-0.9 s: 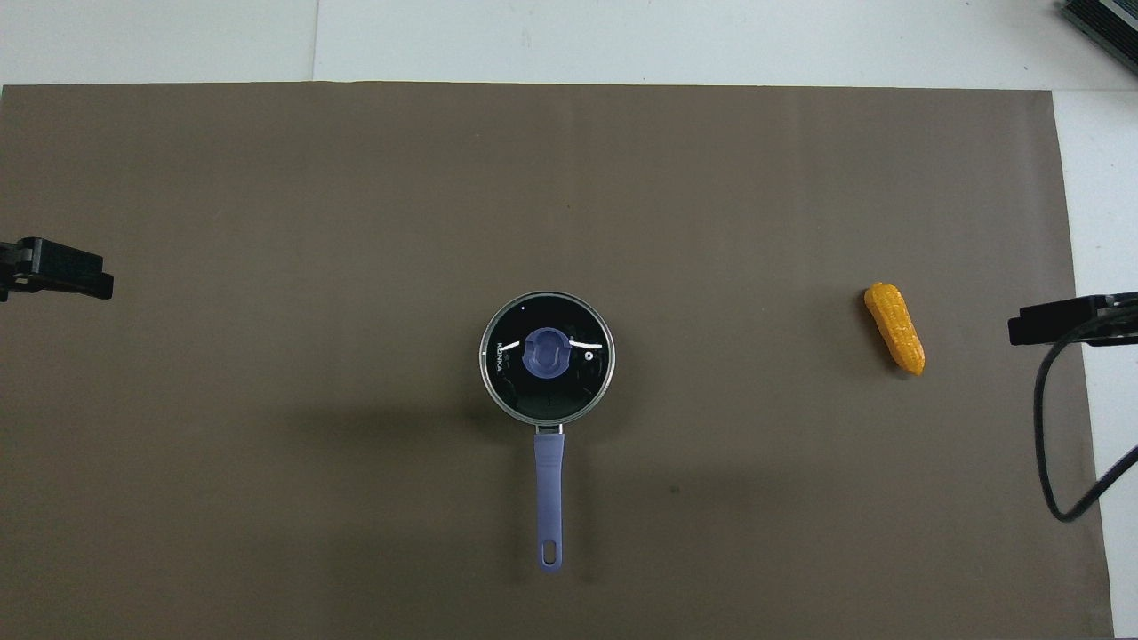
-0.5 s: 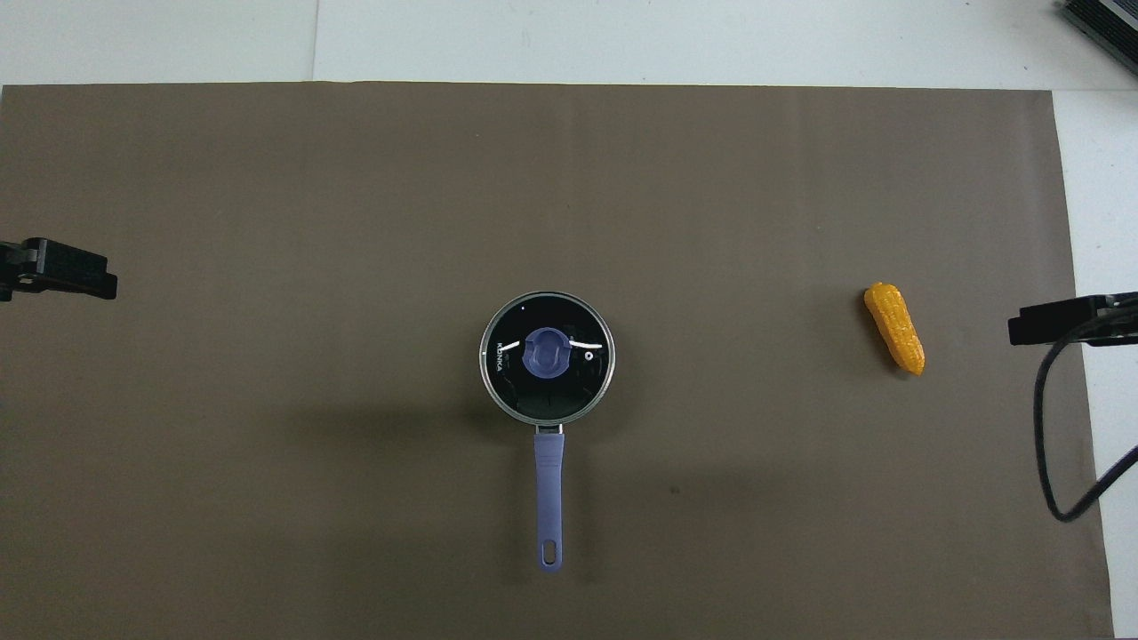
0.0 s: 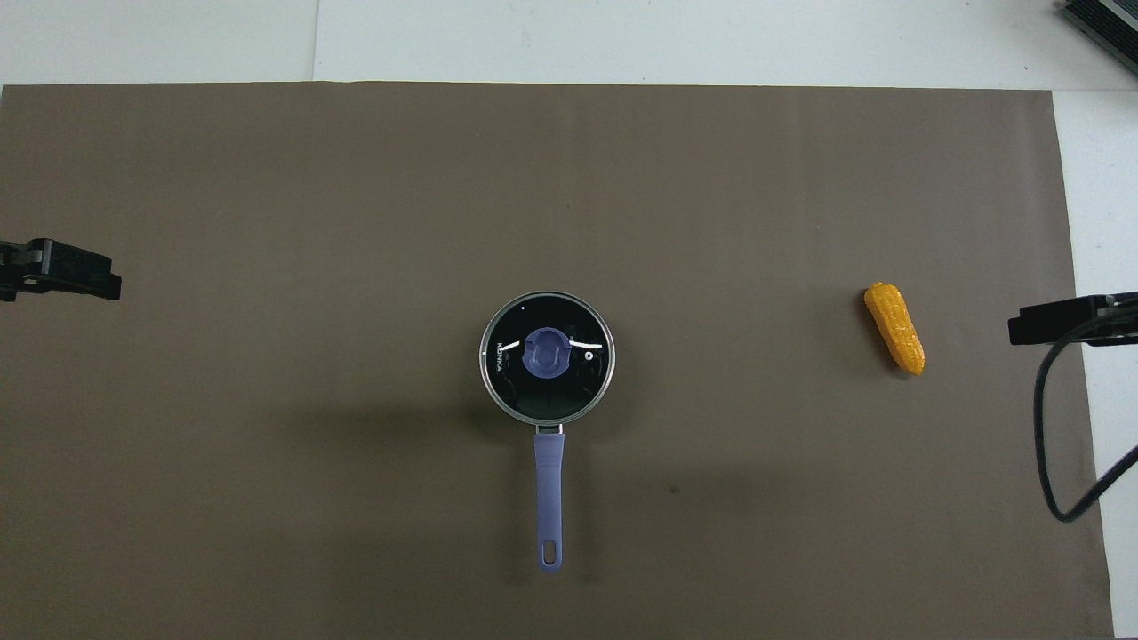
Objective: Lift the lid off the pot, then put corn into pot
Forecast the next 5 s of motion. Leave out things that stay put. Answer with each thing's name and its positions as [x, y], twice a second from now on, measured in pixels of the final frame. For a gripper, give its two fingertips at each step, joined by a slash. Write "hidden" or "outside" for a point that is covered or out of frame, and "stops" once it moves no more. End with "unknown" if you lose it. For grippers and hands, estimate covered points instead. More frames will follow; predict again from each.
glass lid with blue knob: [548, 357] [548, 357] [548, 357] [548, 357] [548, 357] [548, 357] [548, 357] [544, 352] [540, 341] [528, 314] [484, 297]
yellow corn cob: [894, 329] [894, 329] [894, 329] [894, 329] [894, 329] [894, 329] [922, 309] [943, 300] [941, 310] [893, 321] [837, 331]
robot's left gripper: [118, 284]/[17, 284] [207, 308]/[113, 298] [321, 323]/[236, 301] [446, 339]/[368, 316] [552, 352]/[480, 339] [581, 358]/[510, 353] [582, 356]/[511, 353] [566, 354]/[525, 352] [569, 340]/[529, 339] [526, 301]/[491, 300] [392, 265]/[355, 260]
robot's right gripper: [1127, 327]/[1021, 331] [1068, 305]/[973, 315] [964, 268]/[896, 295] [936, 282]/[882, 315] [919, 301]/[869, 331] [898, 313]/[878, 327] [922, 292]/[899, 304] [948, 281]/[920, 291] [962, 295]/[928, 302] [889, 310]/[853, 313] [713, 342]/[680, 342]

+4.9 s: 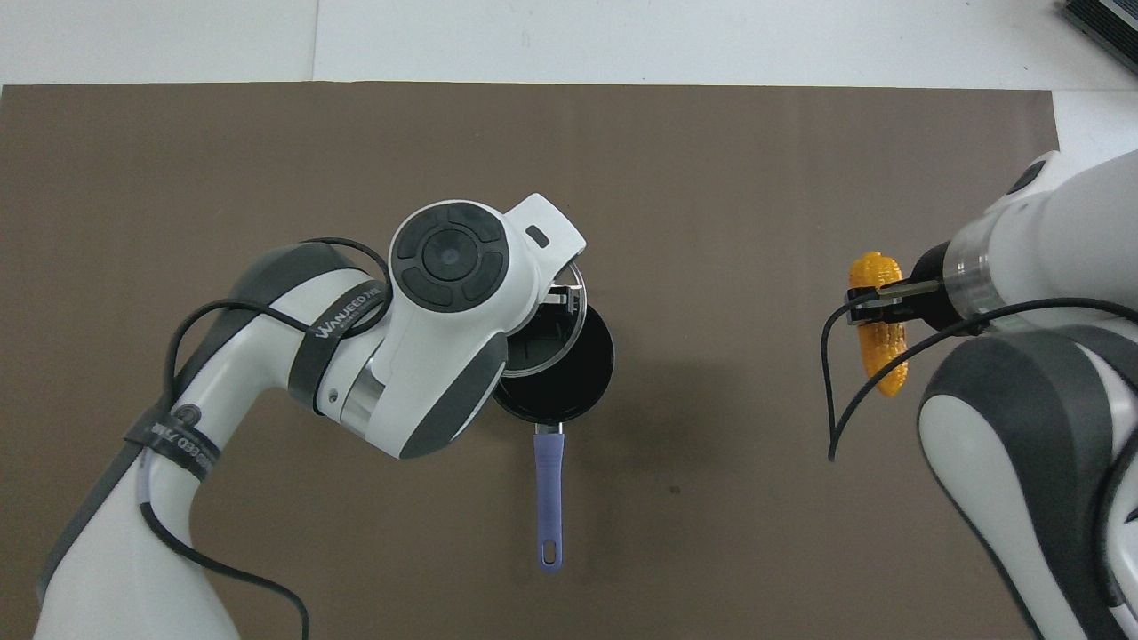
glass lid with blue knob: [516, 306] [365, 265] [166, 272] [83, 321] [102, 375] [137, 407] [147, 414] stops
yellow corn cob: [880, 324] [676, 357] hidden hidden hidden hidden [541, 364] stops
robot's left gripper: [420, 271]/[384, 267] [280, 252]/[242, 244] [131, 261]/[95, 249] [66, 324]/[32, 313] [99, 375]/[67, 366] [139, 413]/[110, 406] [150, 416]/[96, 402] [138, 377]/[71, 362] [170, 312]/[94, 306] [182, 269]/[97, 270] [138, 255]/[44, 257]
robot's right gripper: [754, 337]/[719, 337] [602, 345]/[570, 346] [563, 344]/[536, 350] [563, 344]/[537, 356] [562, 351]/[537, 363] [562, 343]/[538, 355] [570, 335]/[535, 353] [613, 290]/[550, 318] [785, 233]/[702, 248] [903, 250]/[805, 242] [1021, 288]/[915, 260]

